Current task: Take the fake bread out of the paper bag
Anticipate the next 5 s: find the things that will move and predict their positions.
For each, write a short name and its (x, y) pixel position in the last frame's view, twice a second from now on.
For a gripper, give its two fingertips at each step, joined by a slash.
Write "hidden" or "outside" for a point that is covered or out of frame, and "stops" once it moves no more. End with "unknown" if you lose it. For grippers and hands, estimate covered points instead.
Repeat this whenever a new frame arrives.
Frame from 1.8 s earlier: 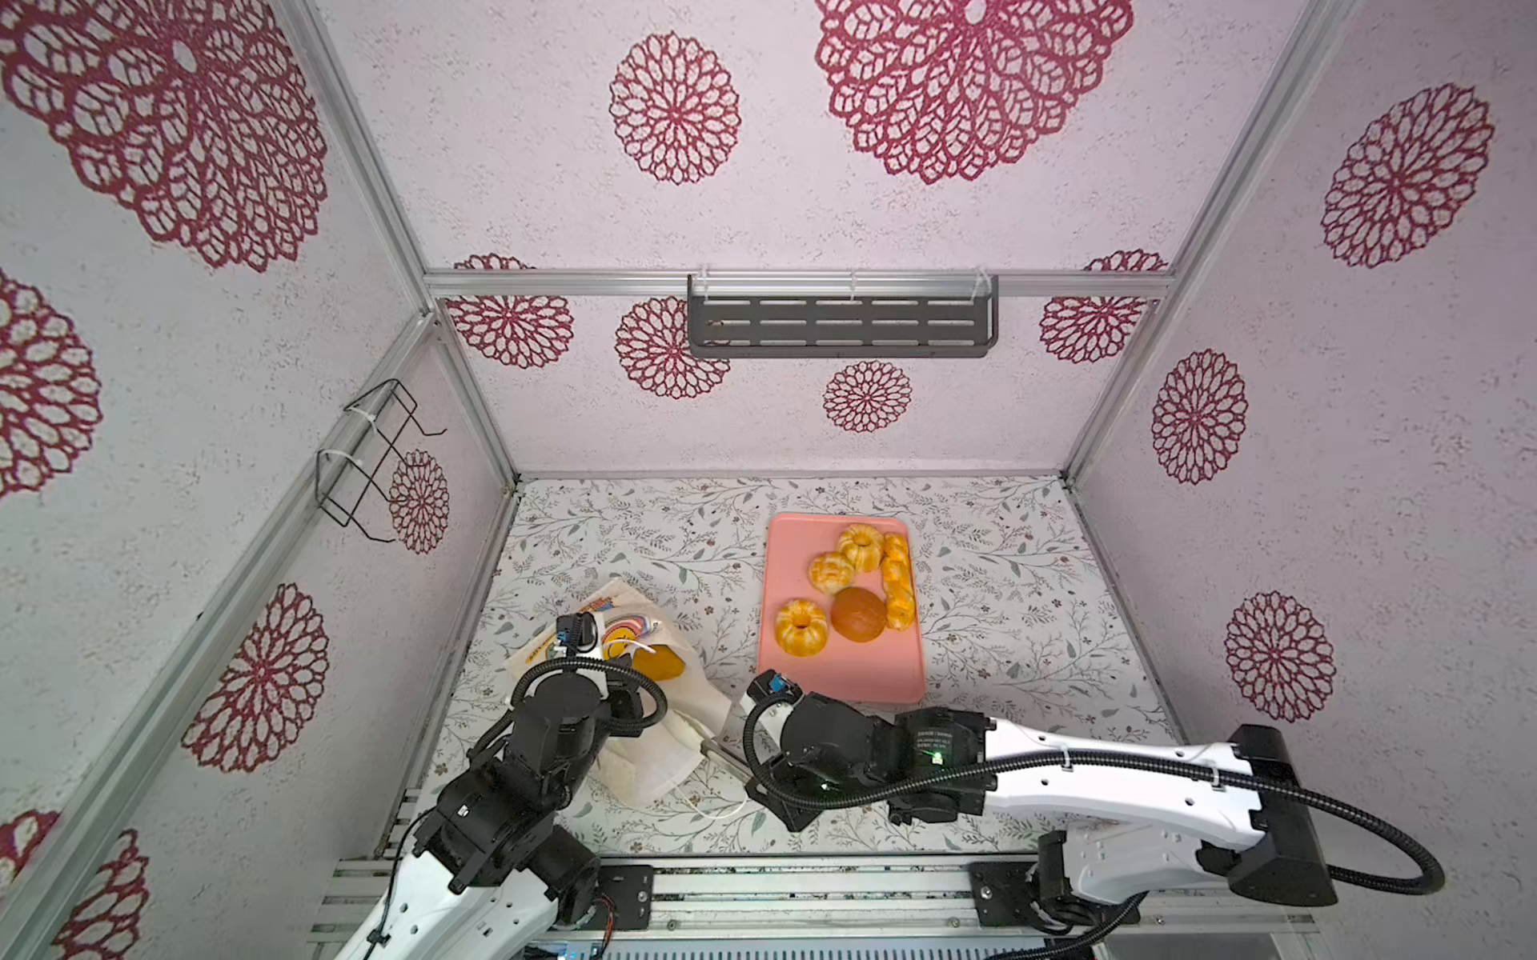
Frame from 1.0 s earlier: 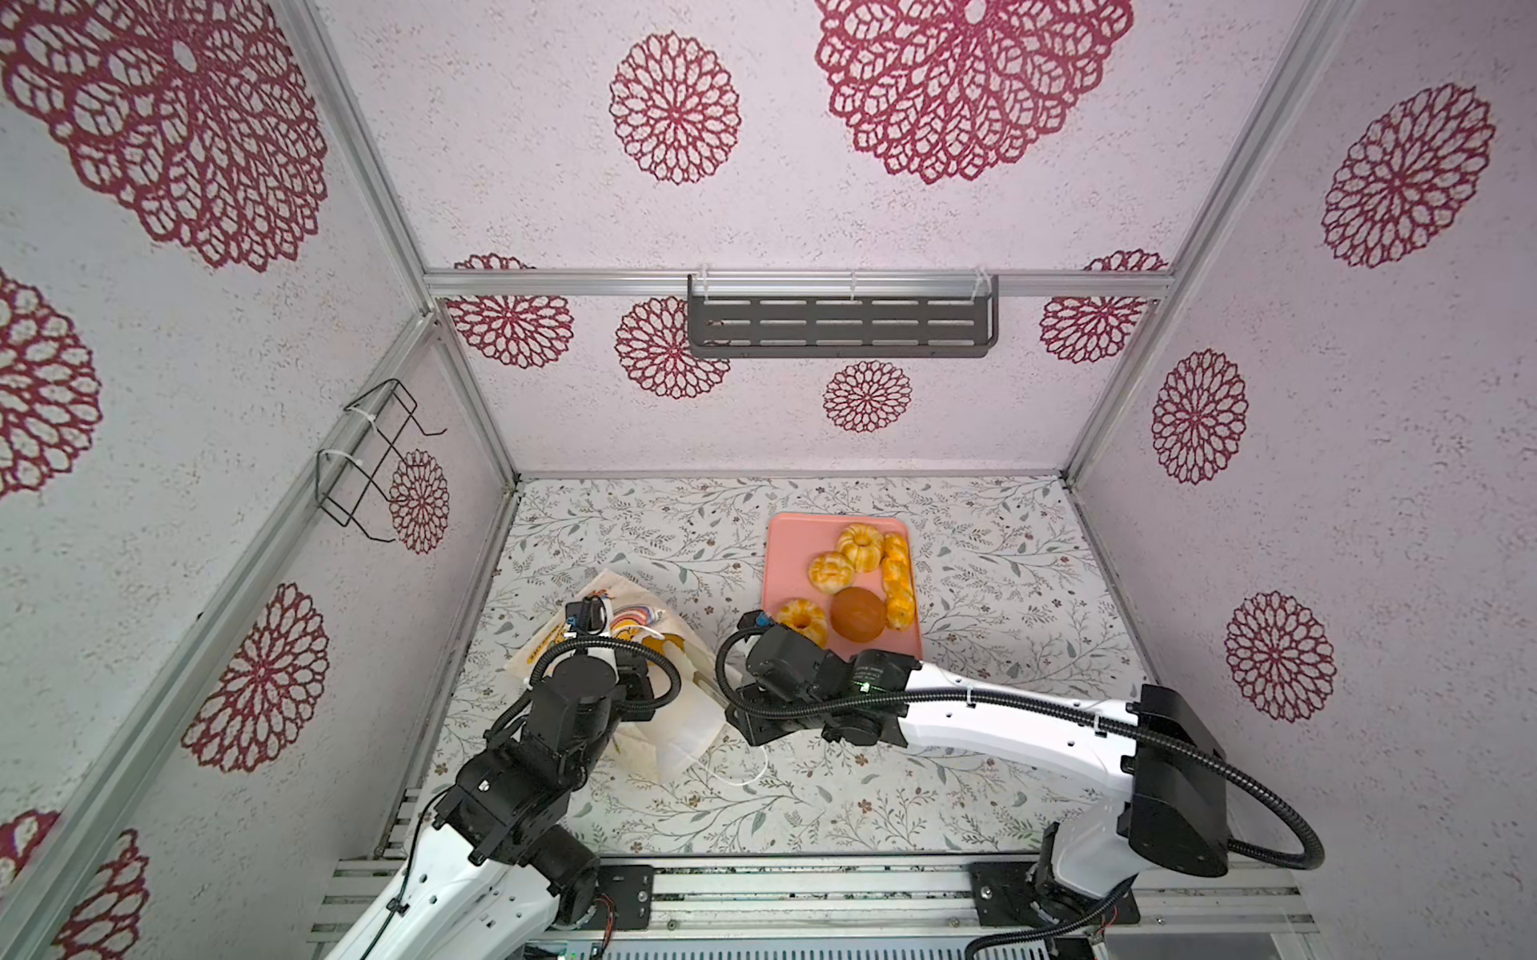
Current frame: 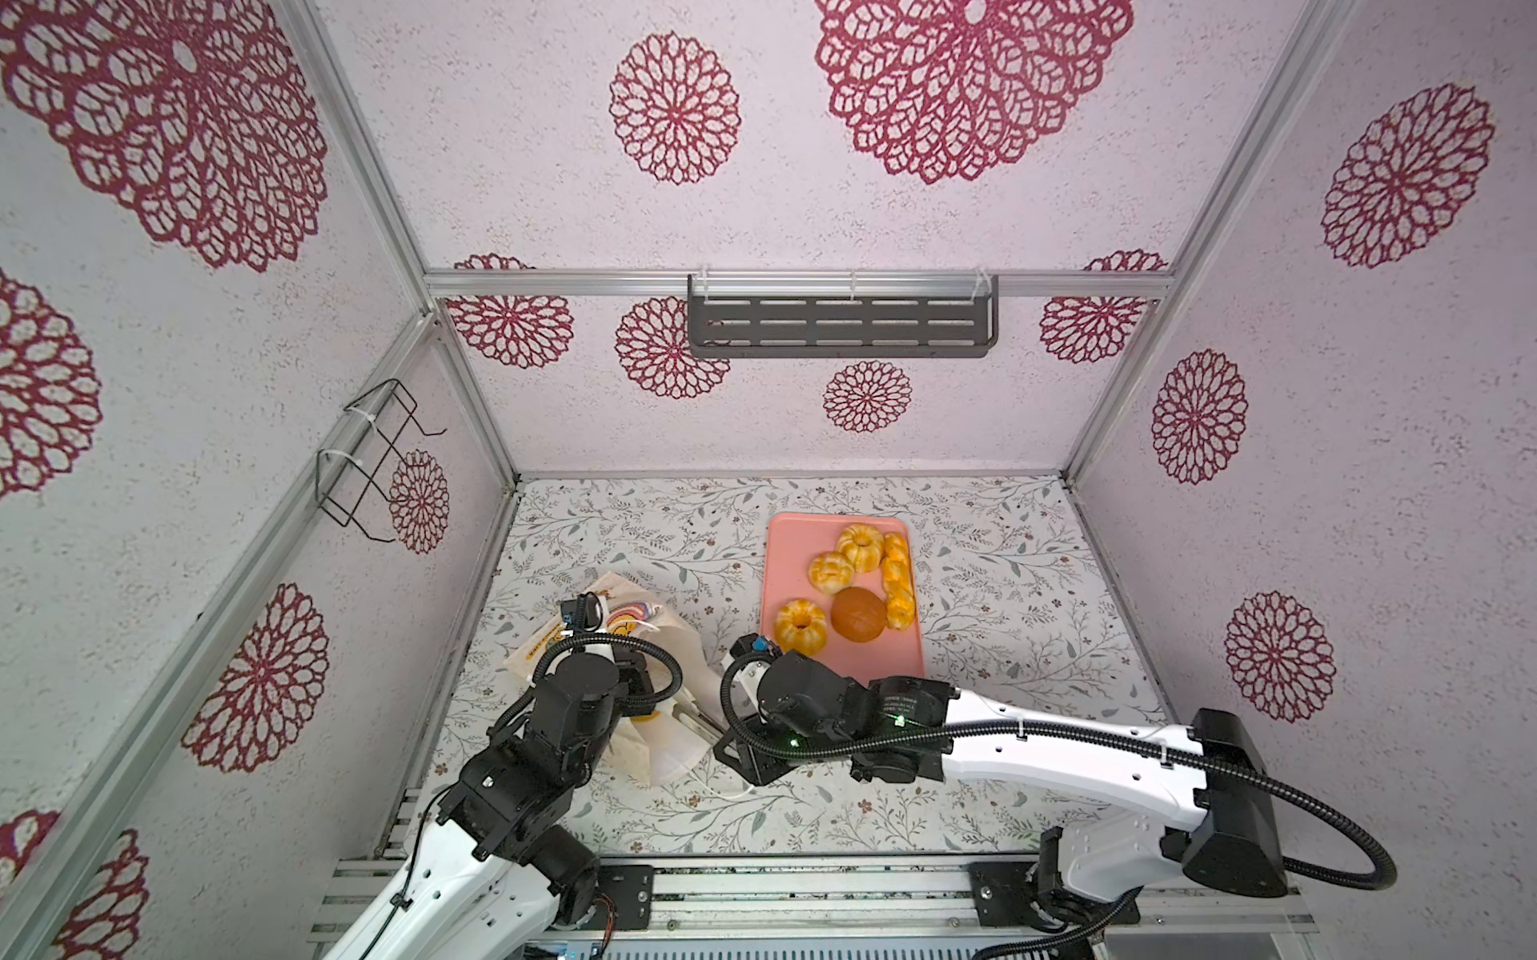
white paper bag: (620, 677) (624, 676) (624, 671) (623, 670) (616, 671) (600, 673) (591, 669) stops
long bread loaf: hidden (632, 679) (632, 673) (632, 672) (632, 669) (657, 668) (727, 658) (798, 617) (851, 622) (851, 652) (845, 664)
white-tipped metal tongs: (689, 718) (704, 698) (700, 689) (687, 684) (692, 680) (738, 676) (804, 661) (868, 630) (924, 638) (919, 671) (922, 694)
robot's left gripper: (634, 645)/(636, 644) (636, 645)/(637, 645) (639, 643)/(641, 643) (640, 646)/(642, 645) (639, 645)/(641, 644) (617, 635)/(619, 635) (612, 631)/(614, 630) (610, 632)/(612, 631) (605, 634)/(607, 633) stops
robot's right gripper: (717, 752)/(735, 744) (740, 732)/(758, 724) (732, 726)/(752, 720) (717, 715)/(737, 713) (711, 716)/(724, 715) (759, 709)/(772, 705) (834, 722)/(847, 718) (891, 684)/(905, 683) (932, 716)/(945, 717) (913, 729)/(925, 733) (919, 741)/(931, 747)

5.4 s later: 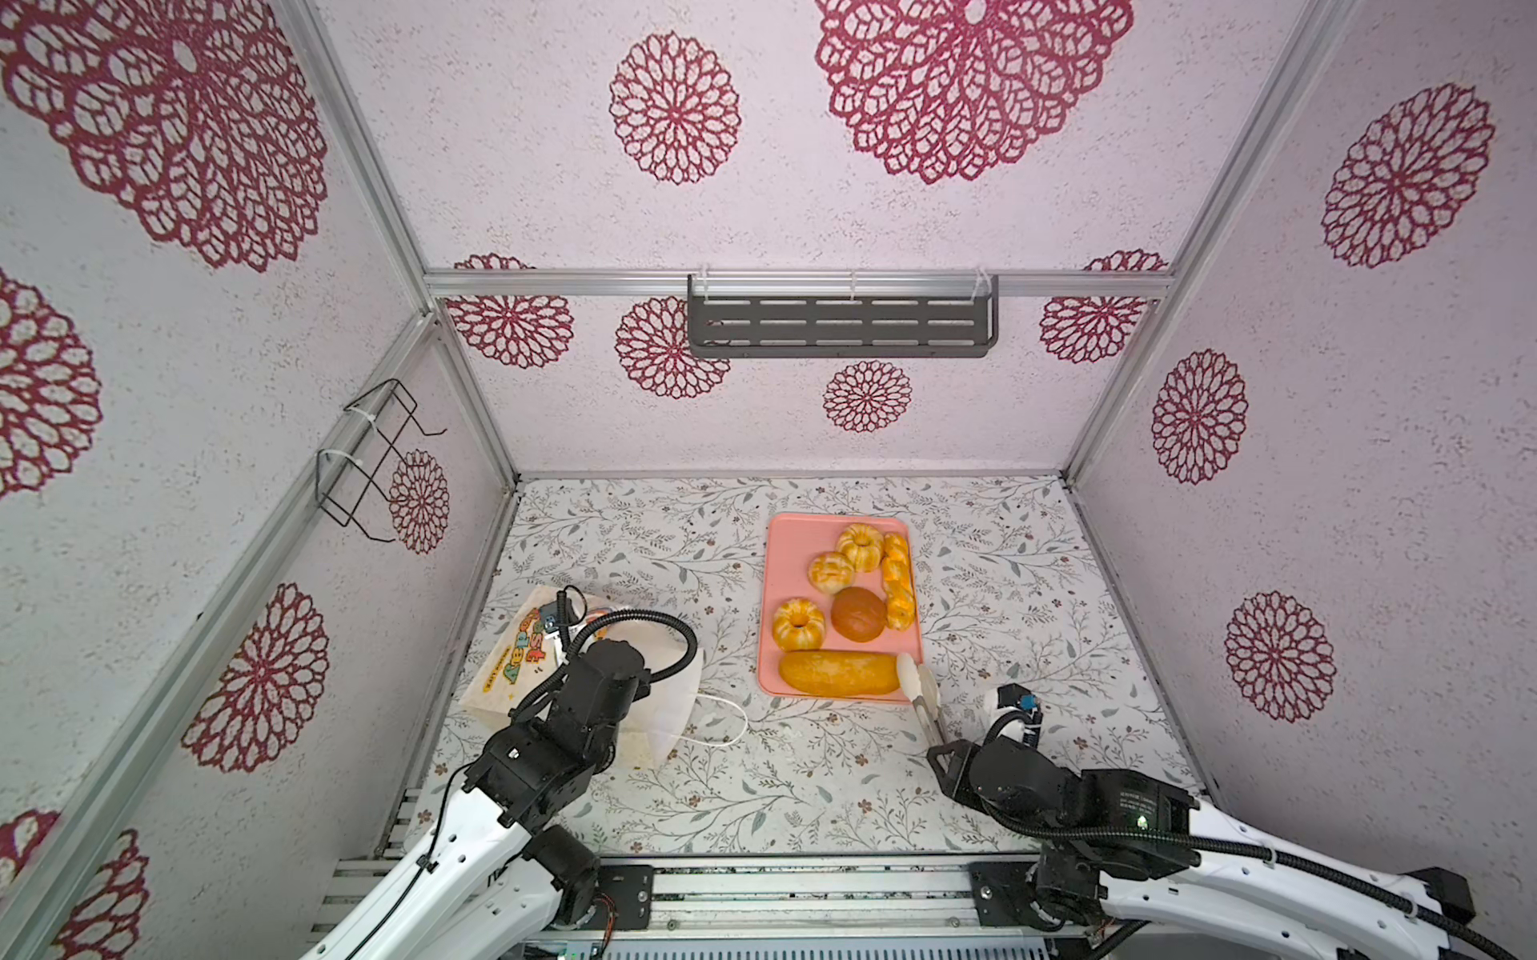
white paper bag: (581, 677) (584, 674) (598, 672) (631, 647) (652, 638) (649, 647) stops
white-tipped metal tongs: (925, 710) (922, 696) (884, 653) (851, 661) (775, 710) (722, 718) (703, 702) (675, 703) (666, 681) (661, 670) (660, 665)
robot's left gripper: (608, 646)/(609, 646) (611, 647)/(613, 646) (613, 642)/(615, 641) (629, 582)/(630, 582) (662, 611)/(664, 612) (664, 626)/(665, 627) stops
robot's right gripper: (930, 756)/(948, 764) (930, 741)/(951, 748) (904, 709)/(925, 708) (875, 711)/(894, 705) (809, 758)/(824, 751) (747, 758)/(762, 743) (742, 745)/(759, 729) (691, 745)/(709, 744) (681, 717)/(695, 725) (674, 703)/(686, 717) (675, 691)/(685, 706)

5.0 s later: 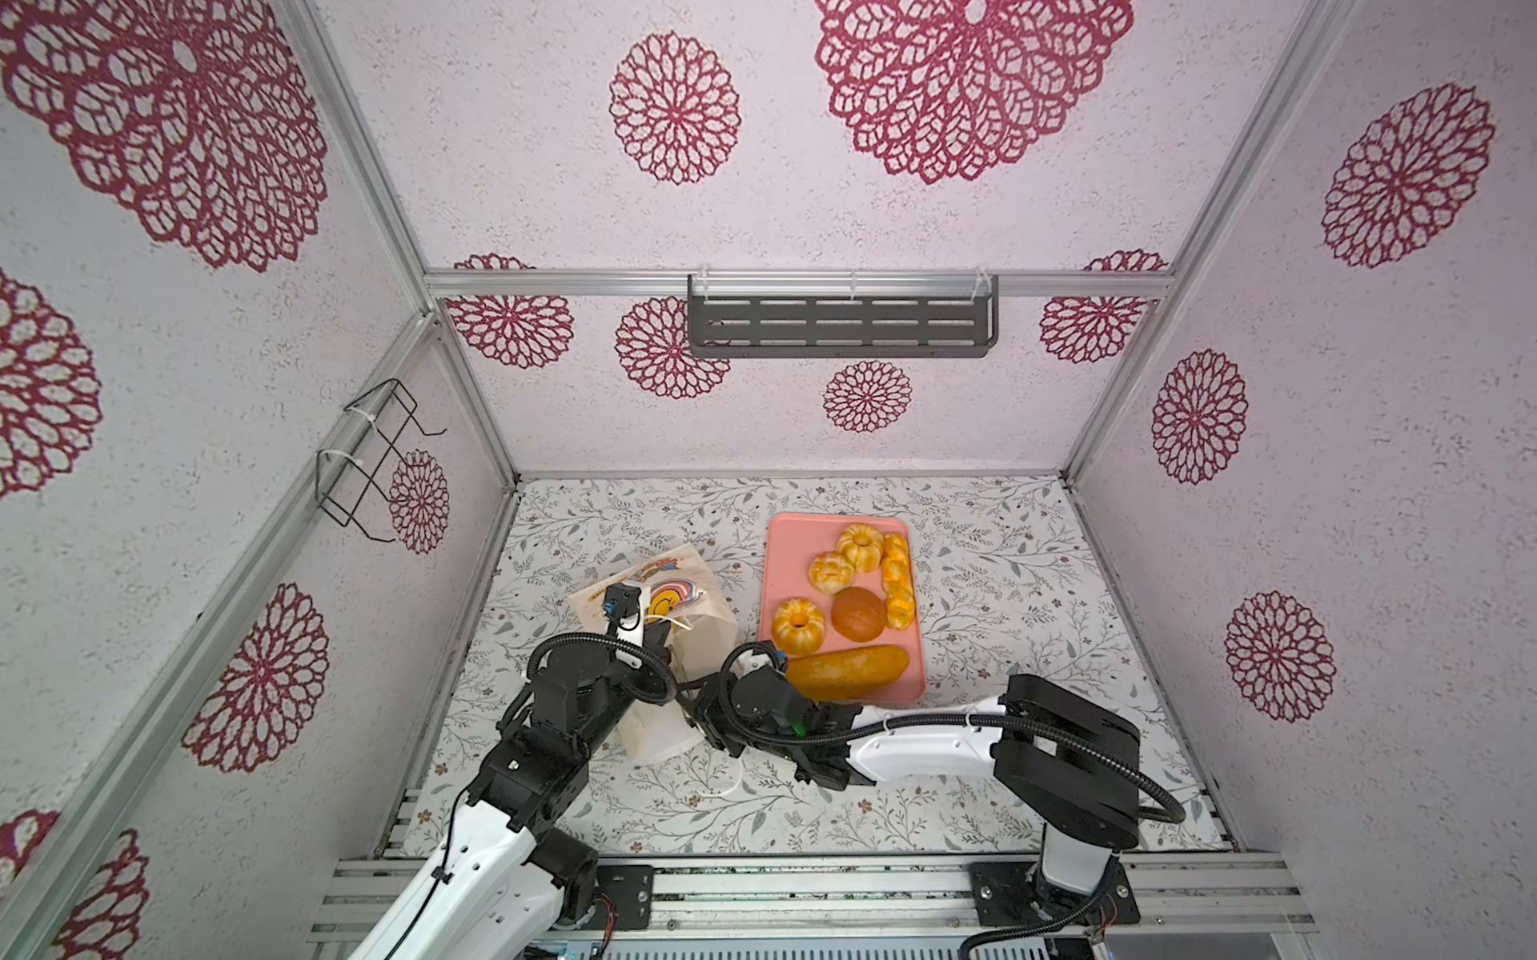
white paper bag: (653, 650) (651, 646) (648, 648) (644, 646) (636, 648) (615, 648) (604, 647) (597, 645) (603, 644) (613, 648) (617, 650)
small yellow croissant: hidden hidden hidden hidden (651, 677) (668, 696) (700, 657) (752, 610) (836, 554) (823, 563) hidden
white-tipped metal tongs: (660, 665) (658, 662) (654, 664) (664, 682) (685, 698) (713, 715) (752, 682) (802, 637) (863, 574) (845, 563) (814, 557)
robot's left gripper: (669, 624)/(670, 624) (671, 627)/(673, 628) (670, 626)/(671, 627) (662, 627)/(664, 627) (651, 628)/(653, 628) (633, 625)/(634, 625) (622, 619)/(624, 619) (618, 606)/(620, 605) (607, 613)/(609, 613) (616, 619)/(618, 619) (619, 621)/(621, 621)
robot's right gripper: (674, 689)/(685, 704) (669, 679)/(678, 693) (665, 685)/(672, 695) (682, 716)/(692, 723) (698, 744)/(710, 747) (727, 760)/(740, 761) (755, 749)/(766, 749) (836, 696)/(847, 697) (867, 623)/(882, 627) (843, 589)/(858, 592) (806, 575)/(820, 577)

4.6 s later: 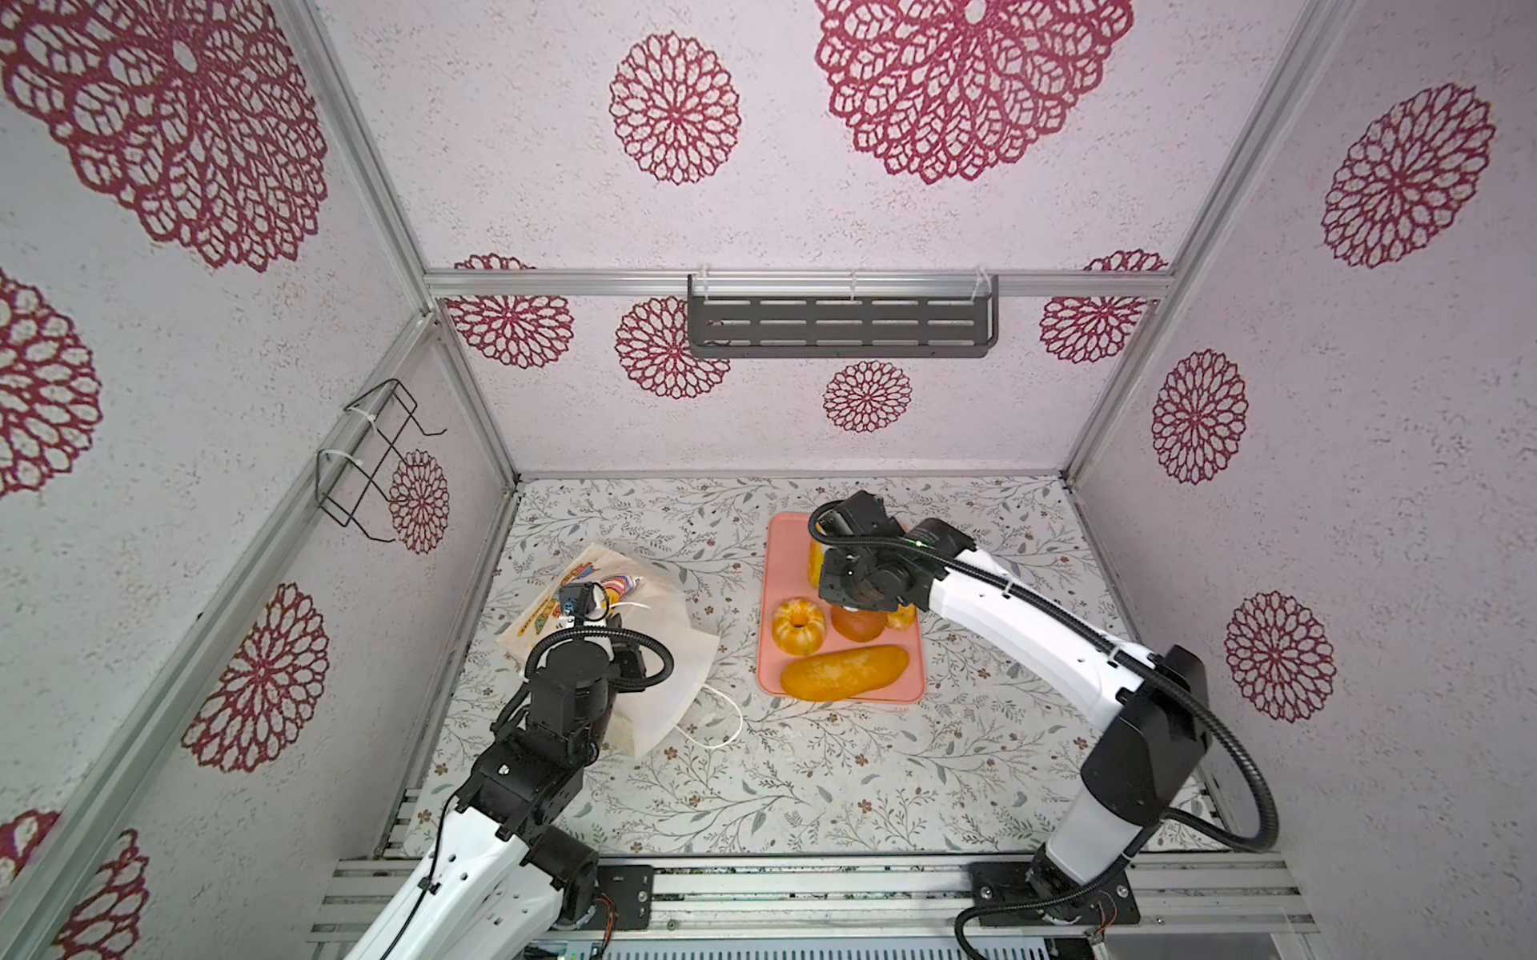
small yellow croissant: (821, 564) hidden hidden hidden hidden hidden (774, 552) (776, 552) (782, 552) (795, 550) (802, 554)
white-tipped metal tongs: (843, 562) (809, 557) (795, 554) (795, 554) (795, 554) (795, 552) (796, 552) (788, 555) (787, 558) (798, 562) (802, 612)
robot's right gripper: (833, 585)/(848, 588) (805, 577)/(819, 580) (793, 576)/(807, 577) (790, 575)/(811, 577) (789, 575)/(809, 577) (787, 572)/(808, 574) (797, 571)/(810, 572) (772, 567)/(785, 569) (775, 583)/(788, 584) (799, 587)/(812, 589) (808, 643)/(822, 642)

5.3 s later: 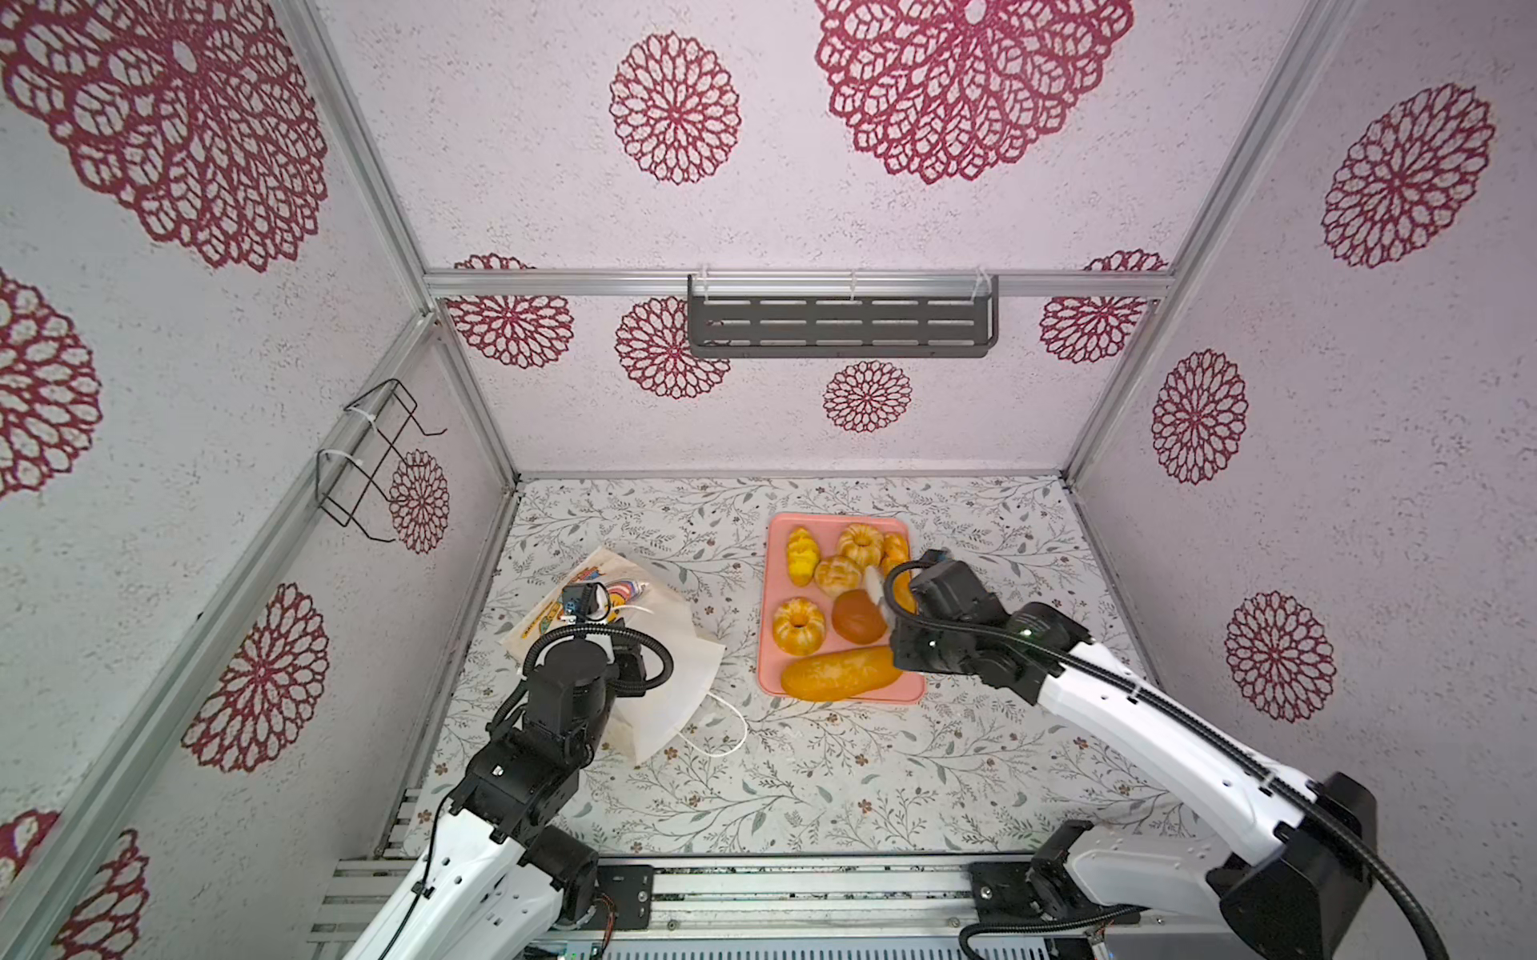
white paper bag: (617, 653) (647, 601) (675, 556) (686, 556) stops
white-tipped metal tongs: (886, 602) (953, 588) (1009, 573) (1004, 562) stops
robot's left gripper: (621, 623)/(622, 623) (595, 547)/(596, 546) (614, 525)/(615, 523) (626, 525)/(628, 523) (603, 548)/(641, 505) (520, 550)/(576, 514) (480, 667)/(538, 625) (521, 628)/(578, 604) (528, 596)/(586, 579) stops
robot's right gripper: (893, 643)/(907, 644) (1031, 616)/(1046, 619) (1010, 611)/(1023, 611) (998, 596)/(1030, 596) (981, 591)/(1040, 597) (954, 606)/(1013, 603) (957, 636)/(1017, 630) (991, 626)/(1053, 632) (999, 605)/(1060, 615) stops

